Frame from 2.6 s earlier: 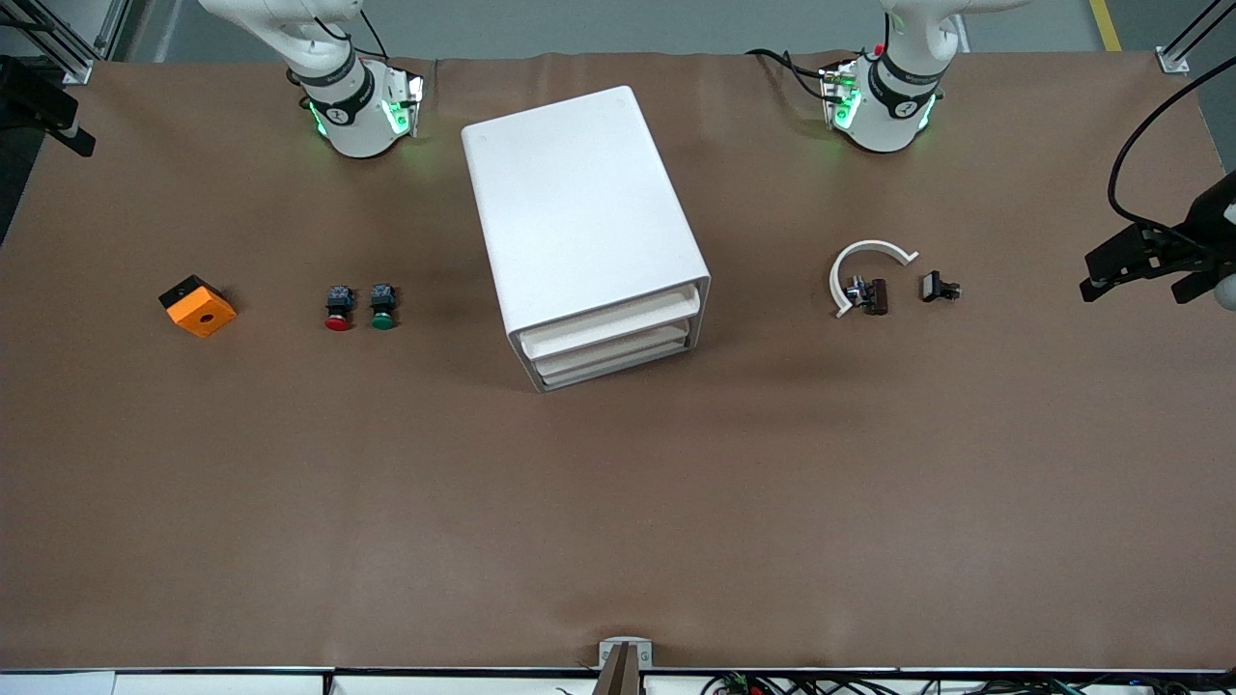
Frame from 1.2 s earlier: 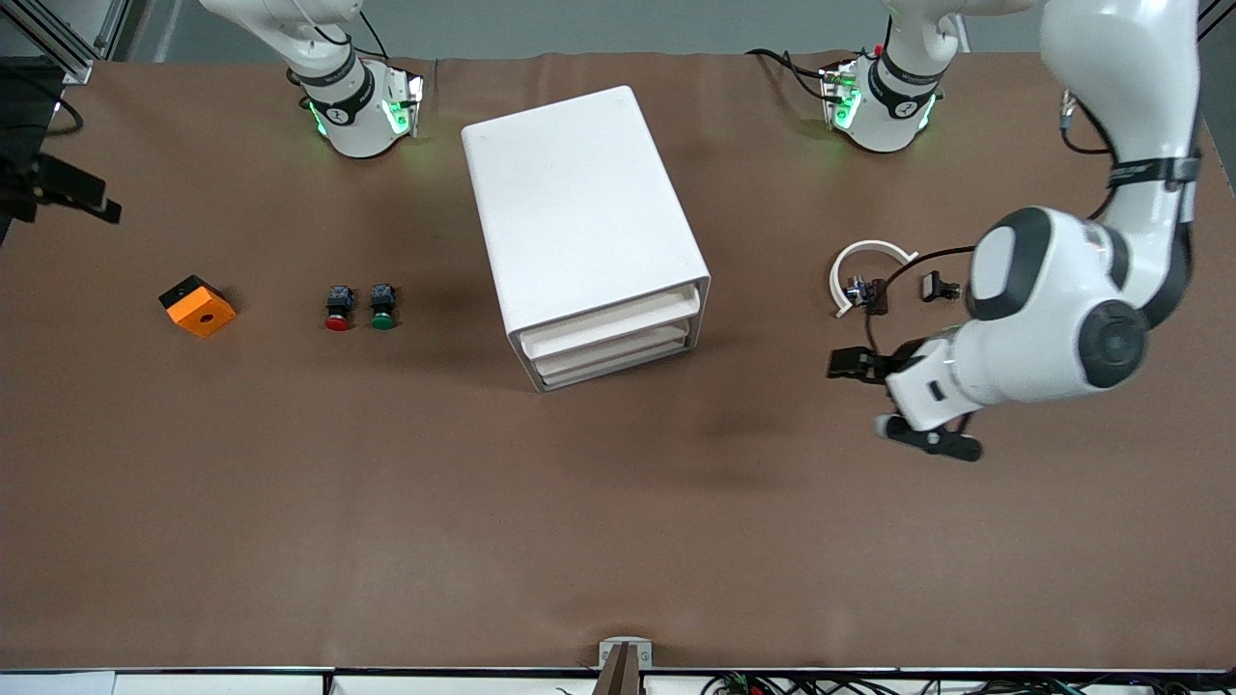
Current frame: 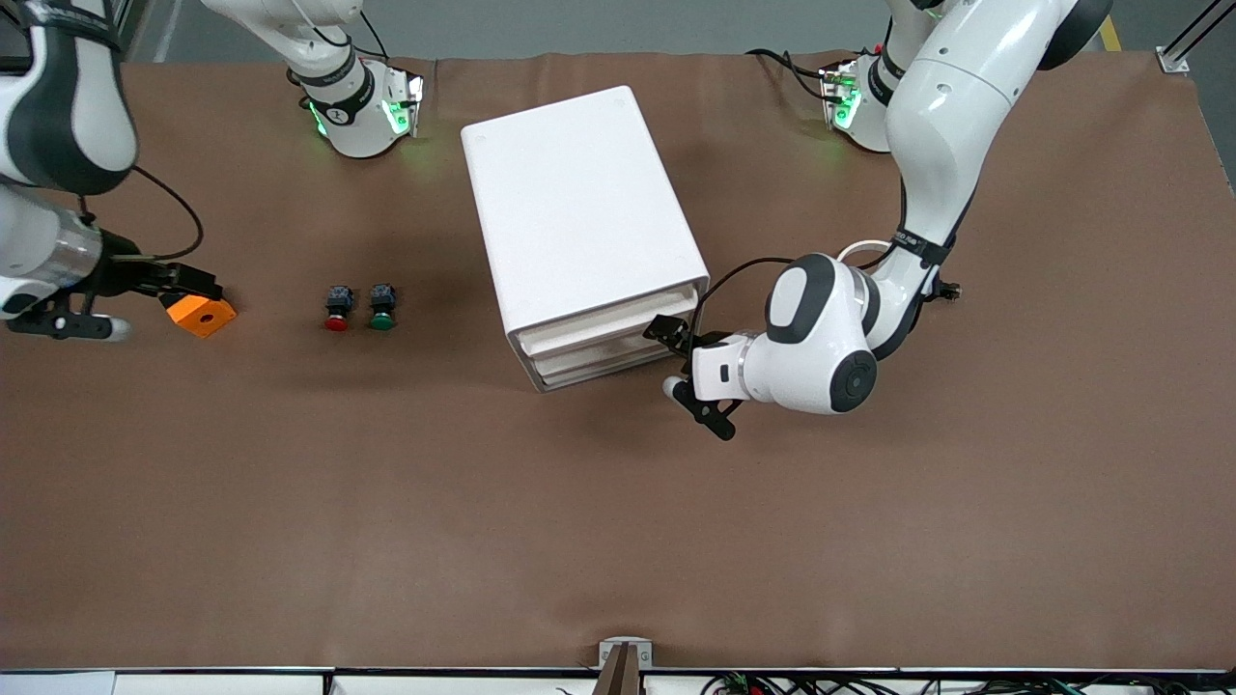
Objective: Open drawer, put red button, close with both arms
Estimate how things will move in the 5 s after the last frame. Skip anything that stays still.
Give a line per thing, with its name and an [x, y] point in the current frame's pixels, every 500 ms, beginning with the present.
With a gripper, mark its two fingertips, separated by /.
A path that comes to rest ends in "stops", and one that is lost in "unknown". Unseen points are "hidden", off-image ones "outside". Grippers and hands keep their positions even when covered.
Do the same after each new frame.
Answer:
red push button: [338, 309] [338, 309] [338, 309] [338, 309] [338, 309] [335, 307] [323, 297] [310, 287] [333, 285] [399, 292] [466, 299]
white drawer: [589, 239] [589, 239] [589, 239] [589, 239] [589, 239] [592, 249] [607, 297] [621, 344] [630, 372] stops
robot's left gripper: [646, 333]/[681, 365] [637, 328]/[665, 363] [635, 324]/[658, 355] [633, 320]/[650, 344] [641, 323]/[644, 329] [649, 340]/[652, 346] [665, 382]/[669, 389] [687, 436]/[691, 442] [691, 460]/[700, 470] [682, 467]/[722, 495] [754, 454]/[795, 485]
robot's right gripper: [157, 290]/[216, 294] [234, 302]/[285, 306] [274, 303]/[323, 304] [295, 310]/[342, 311] [304, 310]/[351, 309] [316, 308]/[362, 307] [331, 306]/[351, 306] [317, 288]/[337, 291] [280, 246]/[301, 258] [319, 216]/[338, 238] [435, 258]/[448, 288]

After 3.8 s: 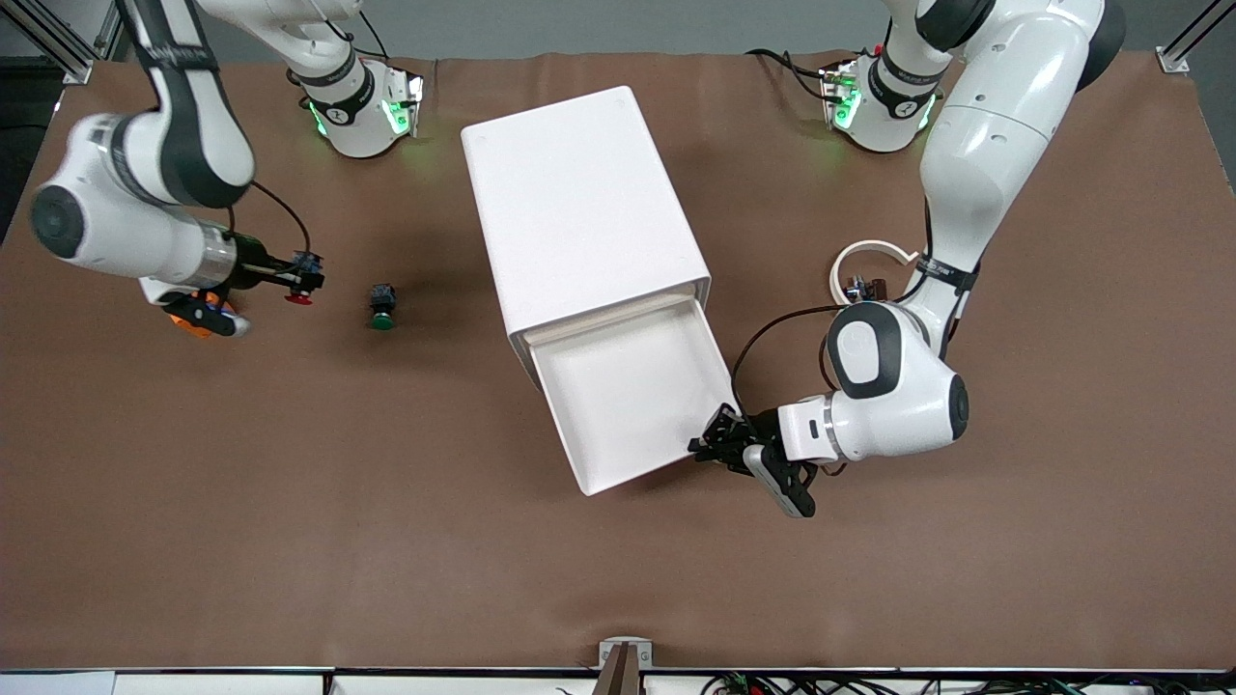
red push button: [303, 282] [370, 289] [436, 296] [503, 303] [549, 336] [594, 370] [611, 382] [619, 388] [626, 392] stops
robot's left gripper: [690, 449]/[696, 455] [682, 463]/[709, 484] [705, 464]/[746, 494] [827, 435]/[875, 461] [975, 373]/[1045, 391] [1057, 330]/[1138, 338] [1090, 285]/[1179, 287] [1093, 287]/[1184, 290] stops
robot's right gripper: [297, 272]/[317, 279] [296, 216]/[318, 234] [379, 230]/[396, 257] [507, 287]/[515, 318] [599, 322]/[602, 350] [608, 361]/[609, 387] [626, 374]/[627, 399] [627, 378]/[628, 403] [630, 380]/[632, 405] [626, 371]/[628, 418] [614, 377]/[612, 437]

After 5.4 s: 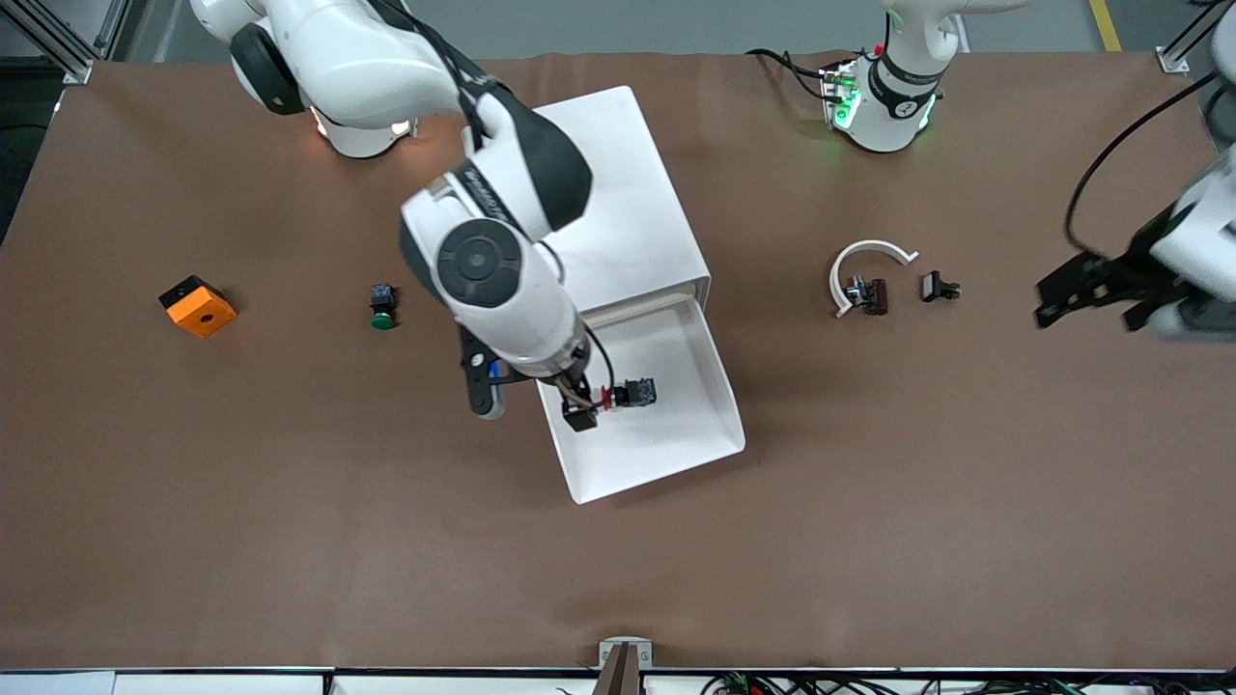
red push button: [630, 394] [630, 394] [630, 394] [630, 394] [627, 388] [618, 363] [608, 338] hidden hidden hidden hidden
white drawer: [631, 378] [631, 378] [631, 378] [631, 378] [630, 373] [621, 346] [612, 319] [598, 275] [589, 239] stops
robot's left gripper: [1043, 321]/[1125, 323] [887, 433]/[951, 427] [784, 479]/[837, 465] [744, 487]/[756, 482] [729, 483]/[729, 483] [694, 466]/[695, 466] [641, 424]/[641, 424] [608, 381]/[609, 381] [596, 361]/[596, 361] [590, 351]/[590, 351] [605, 389]/[641, 380]
robot's right gripper: [578, 351]/[592, 412] [392, 316]/[451, 355] [155, 312]/[235, 310] [81, 299]/[165, 297] [21, 265]/[111, 266] [9, 230]/[92, 236] [41, 198]/[125, 198] [49, 183]/[131, 184] [23, 165]/[111, 165] [14, 156]/[100, 159] [30, 153]/[117, 154]

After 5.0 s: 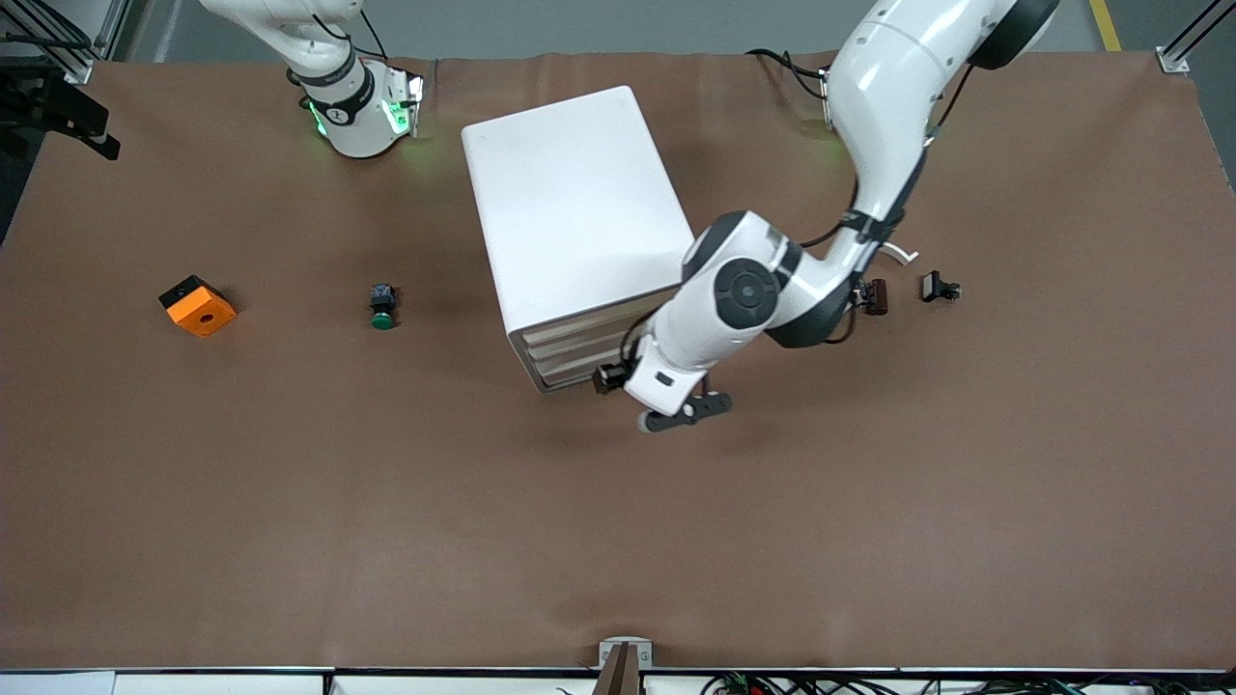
robot's left gripper: [608, 391]/[645, 382] [764, 375]/[831, 369] [966, 330]/[1041, 329] [1088, 274]/[1173, 275] [1103, 255]/[1189, 257] [1106, 274]/[1193, 278] [1095, 273]/[1184, 279] stops

